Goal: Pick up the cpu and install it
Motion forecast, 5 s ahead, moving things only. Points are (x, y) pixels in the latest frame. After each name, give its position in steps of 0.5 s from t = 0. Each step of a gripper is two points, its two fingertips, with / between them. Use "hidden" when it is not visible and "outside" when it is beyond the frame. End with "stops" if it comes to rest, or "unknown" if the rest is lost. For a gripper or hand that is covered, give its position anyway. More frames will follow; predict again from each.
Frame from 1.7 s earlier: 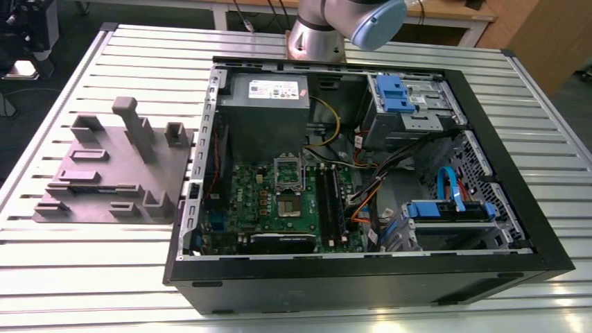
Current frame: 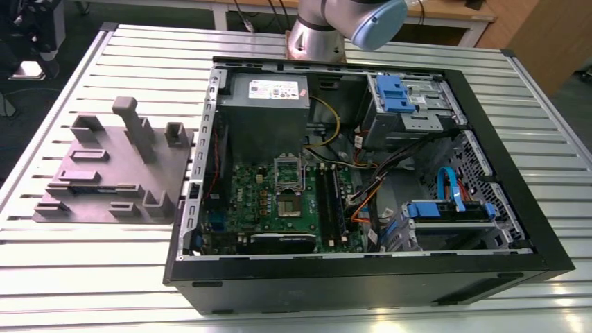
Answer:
silver CPU chip: (29, 70) (30, 70) (32, 70) (36, 70) (40, 70) (44, 70) (47, 71) stops
gripper: (52, 78)/(18, 76) (53, 78)/(19, 76) (54, 78)/(21, 76) (57, 78)/(23, 76) (60, 78)/(26, 76) (65, 78)/(32, 76) (69, 78)/(36, 76) stops

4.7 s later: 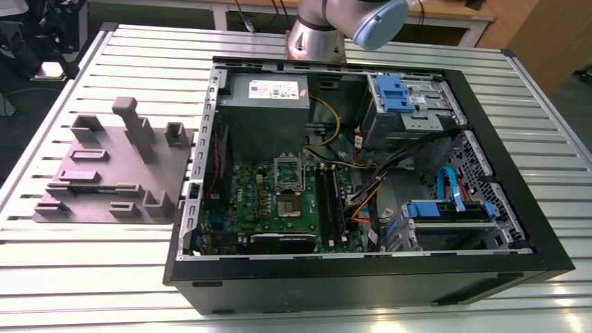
silver CPU chip: (50, 71) (50, 71) (52, 71) (55, 71) (58, 71) (63, 71) (66, 71) (69, 71) (71, 71) (74, 72) (77, 72)
gripper: (72, 78)/(39, 77) (72, 78)/(39, 77) (74, 78)/(41, 77) (78, 78)/(45, 77) (81, 78)/(48, 77) (84, 79)/(52, 77) (88, 79)/(56, 77) (91, 79)/(59, 77) (94, 79)/(61, 77) (96, 79)/(64, 77) (99, 79)/(67, 77)

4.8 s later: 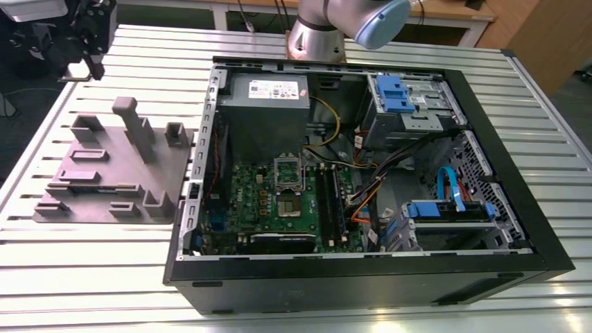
silver CPU chip: (76, 72) (79, 72) (82, 72) (85, 72) (89, 72) (92, 72) (96, 72) (101, 72) (105, 73) (115, 73) (125, 73)
gripper: (98, 79)/(65, 77) (101, 79)/(69, 77) (103, 79)/(71, 77) (106, 79)/(74, 78) (110, 79)/(78, 78) (114, 79)/(82, 78) (116, 79)/(85, 78) (121, 80)/(89, 78) (126, 80)/(94, 78) (134, 80)/(102, 78) (144, 80)/(113, 79)

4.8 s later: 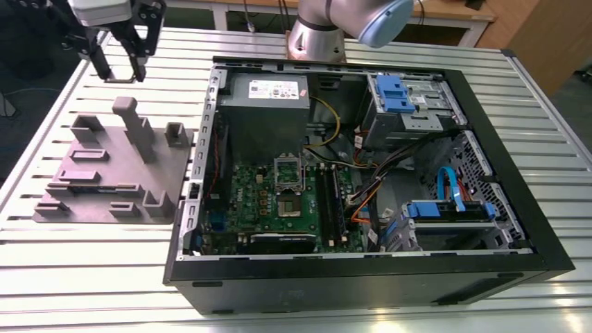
silver CPU chip: (120, 73) (132, 74) (145, 74) (161, 75) (166, 76) (166, 79) (165, 85) (166, 89) (182, 90) (199, 91) (217, 92)
gripper: (140, 80)/(109, 78) (150, 80)/(119, 79) (163, 81)/(132, 79) (178, 81)/(148, 79) (184, 81)/(154, 80) (184, 83)/(153, 81) (182, 90)/(151, 89) (184, 94)/(152, 93) (198, 96)/(167, 94) (216, 96)/(185, 95) (234, 97)/(204, 95)

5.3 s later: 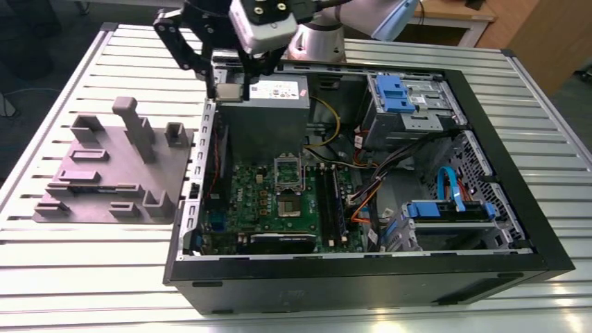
silver CPU chip: (228, 93) (247, 93) (265, 94) (284, 94) (297, 95) (310, 96) (317, 96) (317, 97) (316, 101) (315, 106) (314, 112)
gripper: (245, 97)/(215, 96) (263, 98)/(233, 96) (281, 98)/(251, 97) (298, 99)/(269, 97) (316, 99)/(287, 98) (331, 99)/(302, 98) (331, 99)/(302, 98) (331, 100)/(303, 98) (331, 102)/(303, 101) (329, 106)/(301, 105) (327, 115)/(299, 113)

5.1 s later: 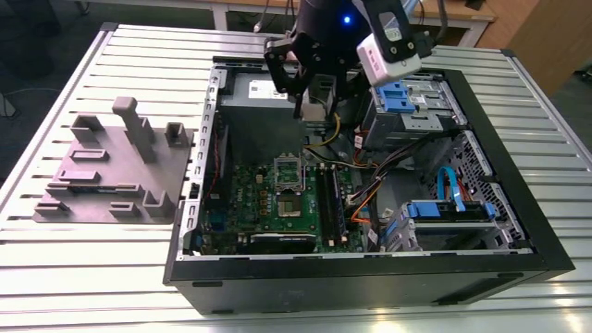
silver CPU chip: (314, 113) (312, 121) (311, 130) (309, 137) (308, 141) (306, 145) (303, 149) (302, 153) stops
gripper: (327, 117)/(299, 115) (326, 124)/(298, 123) (325, 135)/(297, 133) (324, 141)/(296, 139) (322, 145)/(295, 144) (320, 149)/(293, 148) (318, 153)/(291, 153) (317, 158)/(291, 157) stops

